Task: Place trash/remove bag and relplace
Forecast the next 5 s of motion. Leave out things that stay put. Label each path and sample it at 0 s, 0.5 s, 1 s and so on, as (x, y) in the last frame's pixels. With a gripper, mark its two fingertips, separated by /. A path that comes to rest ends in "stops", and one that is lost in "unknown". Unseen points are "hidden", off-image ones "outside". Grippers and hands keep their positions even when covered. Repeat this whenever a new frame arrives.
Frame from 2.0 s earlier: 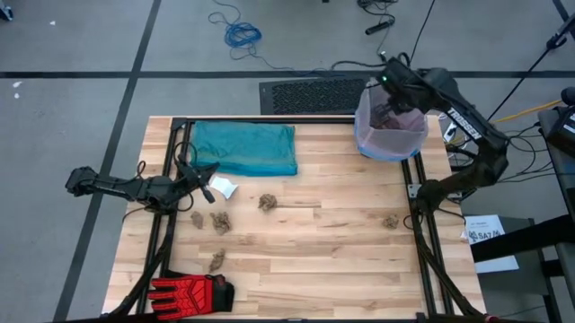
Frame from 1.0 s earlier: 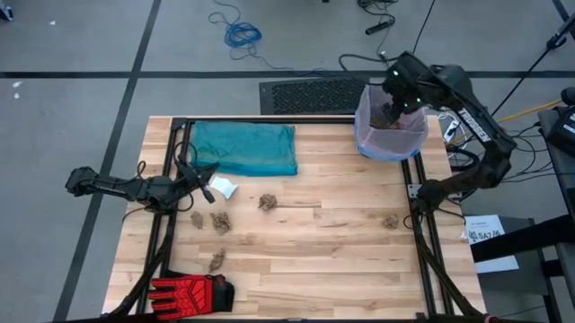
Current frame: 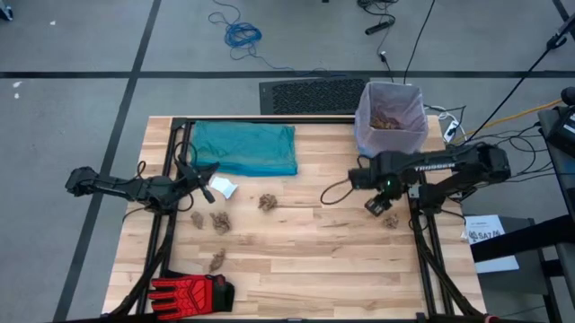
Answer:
blue trash bin with translucent liner: (391, 121) (391, 121) (391, 121) (391, 121) (391, 121) (391, 121) (391, 121) (381, 134) (369, 149) (365, 156) (365, 156)
crumpled brown paper: (390, 222) (390, 222) hidden hidden hidden (388, 122) (388, 122) hidden hidden hidden (358, 163)
robot's right gripper: (389, 207)/(397, 200) (384, 223)/(395, 213) (384, 230)/(392, 223) (344, 207)/(344, 206) (370, 112)/(370, 112) (386, 105)/(393, 101) (380, 113)/(390, 106) (362, 138)/(362, 137) (350, 169)/(350, 169) (357, 165)/(357, 165) (353, 141)/(353, 141)

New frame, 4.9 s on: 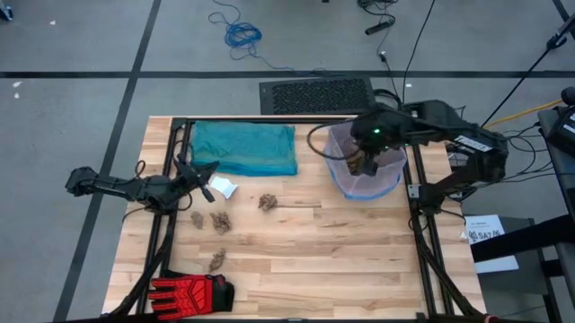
crumpled brown paper: (267, 202) (267, 202) (267, 202) (267, 202) (267, 202) hidden hidden hidden hidden (362, 149) (361, 161)
robot's left gripper: (220, 163)/(220, 163) (210, 163)/(210, 163) (243, 177)/(243, 177) (246, 188)/(246, 188) (259, 200)/(259, 204) (268, 202)/(269, 212) (271, 199)/(272, 201) (314, 168)/(314, 168) (345, 147)/(345, 147) (356, 142)/(358, 152) (334, 137)/(336, 150)
robot's right gripper: (355, 144)/(355, 144) (346, 137)/(346, 137) (324, 155)/(324, 155) (308, 203)/(308, 203) (326, 226)/(326, 226) stops

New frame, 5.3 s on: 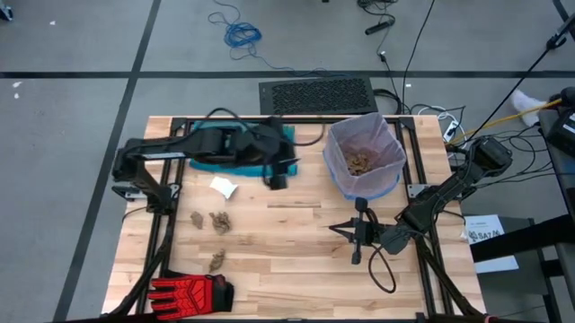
white paper scrap: (224, 187) (224, 187) hidden hidden hidden hidden hidden (332, 133) (349, 145) (349, 157) hidden
robot's left gripper: (292, 145)/(293, 159) (242, 159)/(246, 170) (223, 180)/(228, 190) (227, 185)/(233, 193) (225, 187)/(226, 189) (247, 186)/(247, 186) (295, 147)/(295, 147) (328, 131)/(328, 131) (352, 140)/(353, 140) (353, 136)/(354, 145) (314, 138)/(314, 139)

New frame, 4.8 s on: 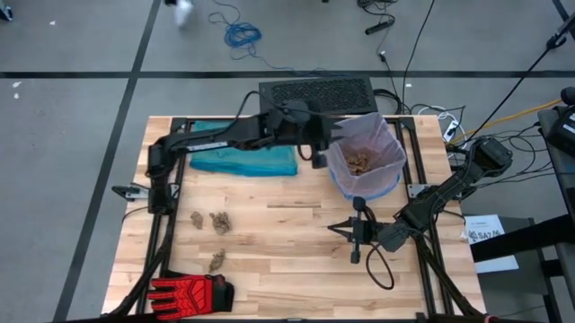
large crumpled brown paper: (221, 223) (221, 223) (221, 223) (221, 223) hidden hidden hidden hidden hidden hidden (336, 135)
robot's left gripper: (338, 129)/(338, 136) (274, 164)/(274, 164) (235, 185)/(235, 185) (228, 197)/(228, 197) (227, 213)/(229, 218) (221, 223)/(224, 232) (218, 214)/(221, 224) (222, 214)/(223, 218) (253, 197)/(253, 197) (311, 154)/(311, 154) (344, 137)/(344, 137)

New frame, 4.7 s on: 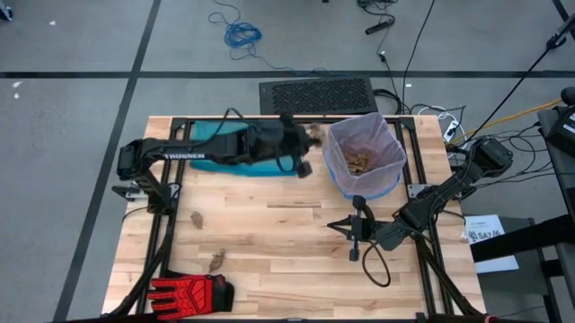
large crumpled brown paper: (315, 136) (349, 134) (355, 141) (354, 150) (353, 159) stops
robot's left gripper: (322, 137)/(322, 137) (356, 136)/(356, 136) (359, 134)/(361, 142) (353, 139)/(355, 149) (343, 146)/(345, 156) (332, 137)/(334, 147) (272, 170)/(272, 171) (228, 194)/(228, 194) (205, 206)/(205, 206) (195, 216)/(199, 219) (193, 217)/(198, 222)

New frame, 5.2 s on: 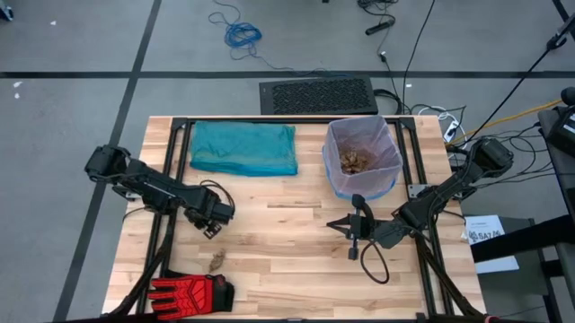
small crumpled brown paper: hidden hidden (303, 162) (344, 143) (352, 155) stops
robot's left gripper: (198, 218)/(200, 220) (236, 199)/(236, 199) (302, 161)/(302, 161) (345, 144)/(345, 144) (350, 143)/(351, 147) (346, 137)/(347, 144) (305, 144)/(305, 145) (278, 160)/(278, 160) (263, 175)/(263, 175) (255, 172)/(255, 172) (249, 173)/(249, 173)
robot's right gripper: (327, 224)/(327, 224) (327, 224)/(327, 224) (327, 224)/(327, 224) (324, 223)/(324, 223) (325, 223)/(325, 223) (325, 224)/(325, 224) (328, 224)/(328, 224) (350, 200)/(350, 200) (384, 153)/(384, 153) (405, 128)/(405, 128) (403, 133)/(403, 133)

